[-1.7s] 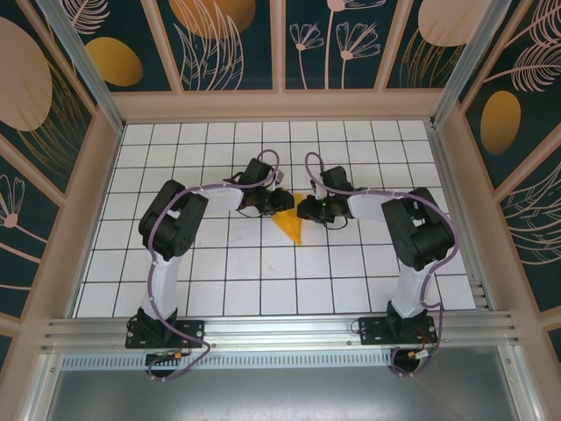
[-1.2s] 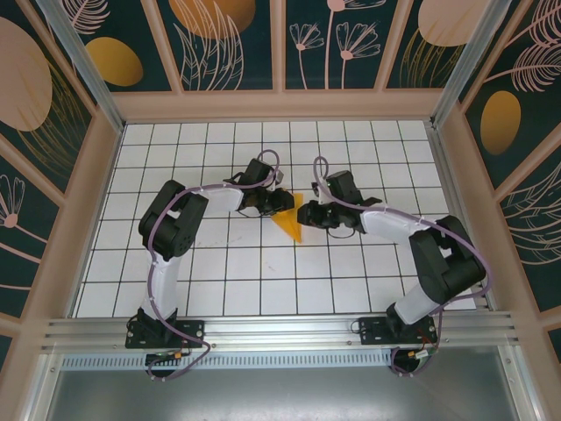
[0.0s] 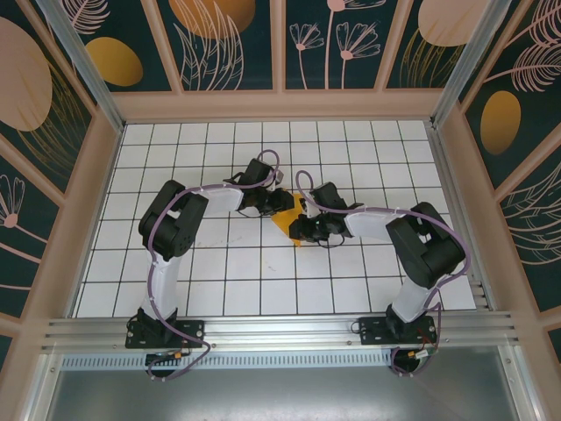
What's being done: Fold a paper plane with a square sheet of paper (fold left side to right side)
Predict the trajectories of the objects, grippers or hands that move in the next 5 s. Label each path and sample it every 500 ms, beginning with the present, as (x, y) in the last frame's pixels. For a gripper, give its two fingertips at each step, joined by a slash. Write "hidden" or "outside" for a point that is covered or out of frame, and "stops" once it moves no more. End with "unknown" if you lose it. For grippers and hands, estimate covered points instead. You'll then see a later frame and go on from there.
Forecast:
robot's left gripper: (288, 209)/(293, 207) (288, 209)/(293, 207) (288, 209)/(293, 207) (288, 209)/(293, 207) (288, 209)/(293, 207) (288, 209)/(293, 207) (288, 209)/(293, 207) (287, 208)/(294, 206) (288, 204)/(292, 203) (295, 219)/(297, 218) (295, 221)/(298, 220)
robot's right gripper: (290, 235)/(293, 236) (290, 237)/(294, 238) (293, 238)/(295, 238) (295, 241)/(296, 241) (298, 245)/(299, 245) (296, 237)/(298, 238) (289, 226)/(291, 227) (297, 236)/(298, 237) stops

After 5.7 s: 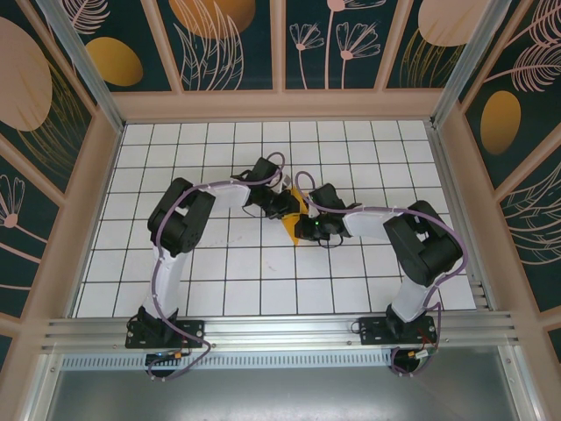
orange paper sheet: (294, 213) (294, 212) (294, 210) (294, 209) (296, 211) (297, 211) (297, 200) (298, 183) (302, 180) (308, 177) (315, 183)
robot's left gripper: (295, 213)/(298, 212) (295, 199)/(299, 197) (293, 182)/(297, 180) (271, 154)/(277, 150) (265, 179)/(272, 175) (291, 201)/(298, 197) (300, 195)/(300, 195) (298, 156)/(299, 155) (299, 164)/(300, 164) (285, 168)/(292, 163) (223, 160)/(239, 155)
robot's right gripper: (297, 235)/(298, 235) (297, 232)/(297, 232) (297, 231)/(297, 232) (297, 232)/(297, 232) (307, 207)/(319, 209) (329, 218)/(341, 223) (326, 213)/(340, 222) (313, 204)/(321, 213) (303, 198)/(306, 202) (308, 201)/(309, 202) (313, 195)/(316, 195)

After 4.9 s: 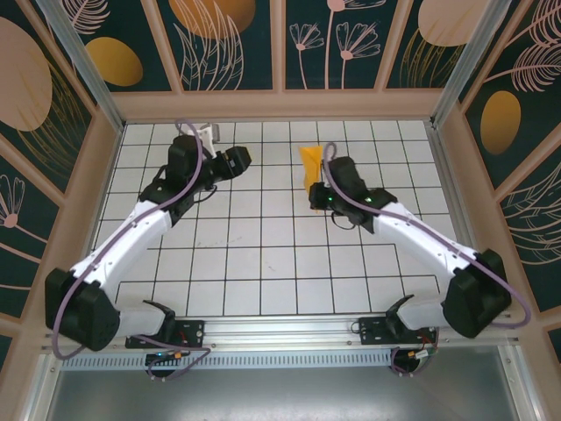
orange paper sheet: (314, 175) (315, 211) (305, 219) (307, 219) (307, 219) (305, 223) (303, 228) (302, 230) stops
robot's left gripper: (234, 157)/(248, 153) (195, 158)/(213, 151) (201, 166)/(220, 159) (244, 196)/(258, 191) (283, 222)/(297, 217) (297, 223)/(305, 221) (298, 230)/(299, 230) (297, 233)/(297, 233) (297, 233)/(297, 233) (295, 237)/(297, 236) (275, 222)/(286, 221)
robot's right gripper: (314, 193)/(316, 193) (312, 229)/(314, 228) (291, 244)/(302, 236) (305, 223)/(326, 221) (333, 212)/(351, 219) (334, 216)/(350, 224) (328, 213)/(342, 221) (315, 210)/(326, 217) (310, 215)/(317, 219) (313, 218)/(315, 220) (316, 220)/(316, 221)

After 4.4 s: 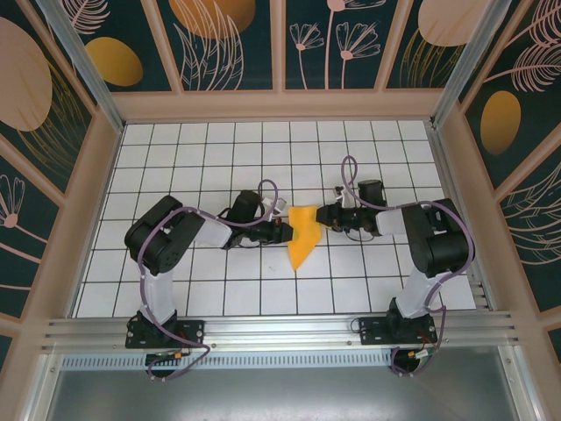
robot's left gripper: (296, 237)/(297, 236) (281, 228)/(290, 227) (283, 227)/(295, 232) (294, 242)/(310, 251) (291, 245)/(307, 255) (293, 248)/(305, 256) (296, 250)/(302, 254) (302, 254)/(302, 254) (307, 245)/(307, 245) (306, 244)/(306, 244) (307, 240)/(307, 240)
robot's right gripper: (312, 217)/(315, 220) (316, 221)/(316, 221) (315, 222)/(315, 222) (314, 220)/(315, 221) (315, 222)/(316, 222) (315, 222)/(316, 222) (315, 222)/(316, 222) (318, 214)/(324, 218) (329, 212)/(343, 220) (314, 213)/(329, 225) (307, 202)/(322, 216)

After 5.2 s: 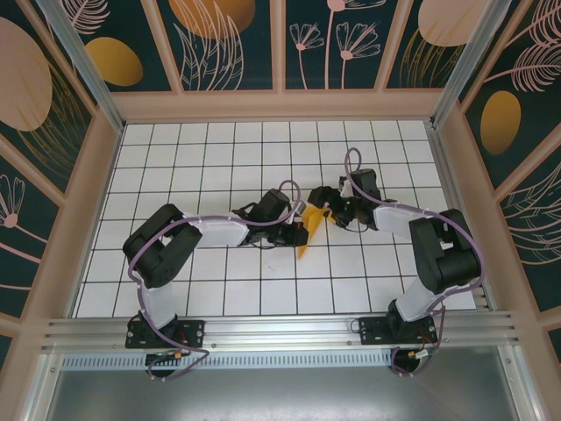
robot's left gripper: (307, 240)/(308, 240) (306, 241)/(306, 241) (305, 240)/(305, 240) (304, 240)/(304, 240) (305, 240)/(305, 239) (301, 238)/(305, 236) (298, 233)/(304, 231) (294, 234)/(304, 236) (294, 239)/(306, 244) (297, 241)/(306, 246) (298, 244)/(301, 245)
robot's right gripper: (309, 200)/(324, 214) (320, 210)/(331, 219) (313, 223)/(323, 230) (310, 223)/(320, 229) stops

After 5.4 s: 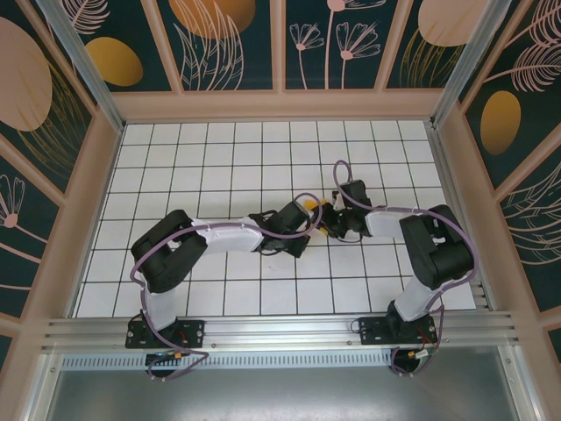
orange paper sheet: (309, 222) (316, 217) stops
robot's left gripper: (301, 244)/(301, 244) (307, 238)/(307, 238) (312, 241)/(312, 241) (315, 240)/(315, 240) (313, 240)/(314, 240) (315, 238)/(315, 238) (313, 238)/(314, 238) (313, 238)/(313, 238) (308, 237)/(314, 234) (308, 217)/(314, 214) (310, 218)/(314, 216)
robot's right gripper: (309, 220)/(317, 226) (315, 216)/(324, 223) (319, 212)/(330, 222) (320, 214)/(330, 223) (327, 213)/(336, 222) (324, 216)/(332, 224) (321, 212)/(329, 220) stops

